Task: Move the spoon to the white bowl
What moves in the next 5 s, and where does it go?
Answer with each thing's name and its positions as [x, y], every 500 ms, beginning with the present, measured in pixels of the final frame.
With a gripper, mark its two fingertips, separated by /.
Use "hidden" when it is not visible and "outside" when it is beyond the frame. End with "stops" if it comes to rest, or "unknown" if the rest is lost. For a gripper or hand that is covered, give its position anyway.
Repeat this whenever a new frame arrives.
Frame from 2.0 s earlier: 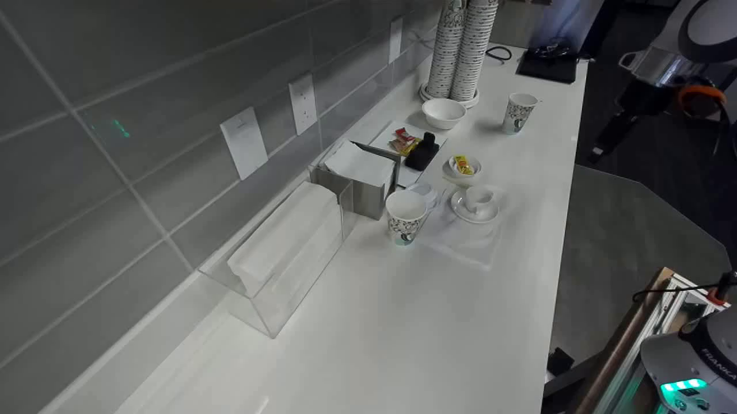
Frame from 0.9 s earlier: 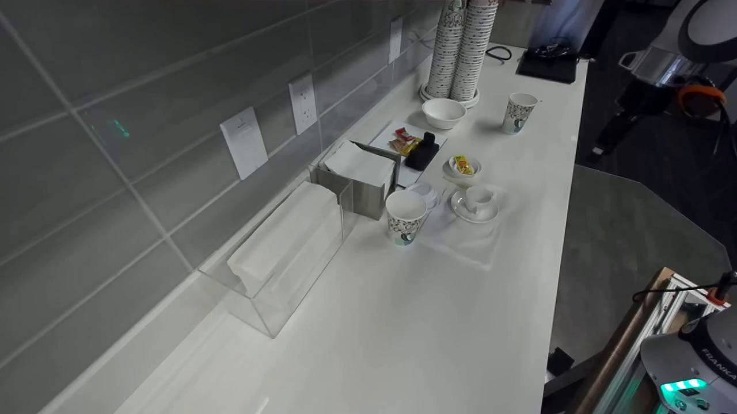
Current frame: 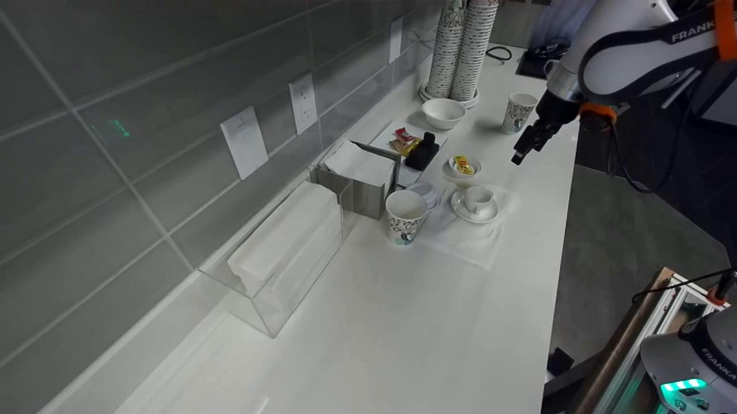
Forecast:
gripper: [535, 149]/[516, 161] [514, 155]/[494, 167] [496, 170]/[483, 178] [485, 178]/[476, 184] [478, 180]/[471, 184] [474, 181]/[470, 184] [473, 182]/[468, 186] [469, 180]/[464, 184] [459, 178]/[455, 182] [452, 179]/[450, 181] [450, 175]/[448, 177]

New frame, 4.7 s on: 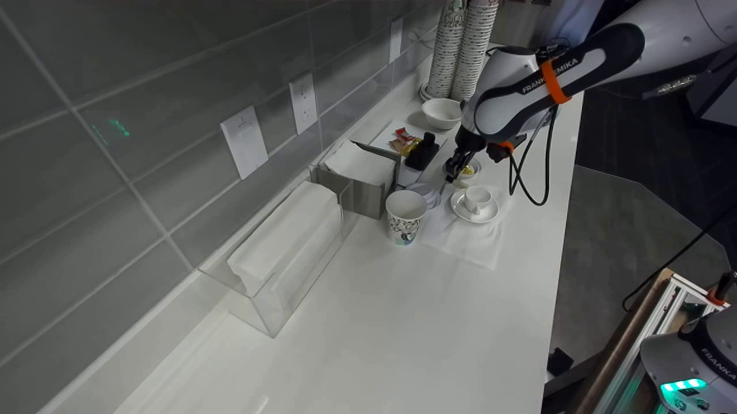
cream plastic spoon: [457, 182] [461, 171] [467, 151] [487, 123] [514, 98] [521, 90] hidden [466, 105] [458, 109] [447, 114] [446, 114]
gripper: [452, 179]/[450, 180] [447, 164]/[444, 166] [447, 141]/[444, 143] [473, 105]/[470, 106] [518, 75]/[514, 75] [520, 74]/[516, 73] [506, 70]/[503, 69] [474, 84]/[471, 82] [471, 85]/[469, 83] [473, 93]/[466, 81] [475, 91]/[457, 75]

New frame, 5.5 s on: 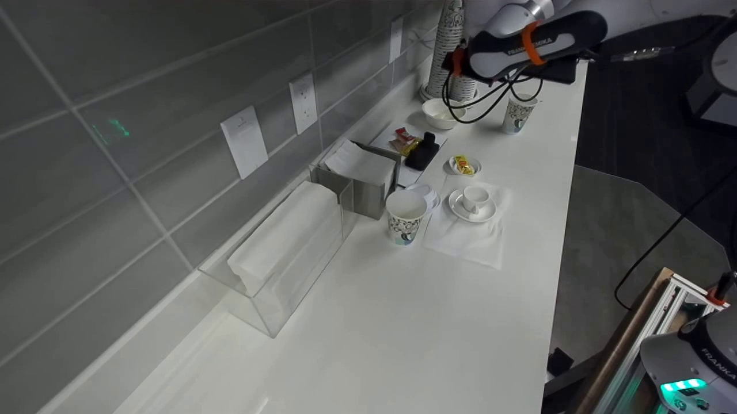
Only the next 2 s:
gripper: [490, 82]/[463, 73] [512, 94]/[480, 91] [525, 109]/[491, 116] [534, 102]/[508, 117] [553, 76]/[536, 95]

